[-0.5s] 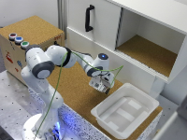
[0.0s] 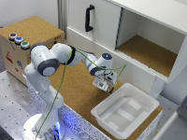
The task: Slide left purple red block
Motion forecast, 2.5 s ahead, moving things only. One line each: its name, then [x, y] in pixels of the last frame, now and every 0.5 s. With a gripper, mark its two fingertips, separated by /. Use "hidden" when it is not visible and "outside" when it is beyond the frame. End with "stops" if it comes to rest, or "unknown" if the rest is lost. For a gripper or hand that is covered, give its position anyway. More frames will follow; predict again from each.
gripper: [109, 86]/[100, 82] [109, 86]/[101, 82] [108, 86]/[102, 83] [106, 85]/[103, 83] [104, 79]/[100, 78] [103, 76]/[99, 76]

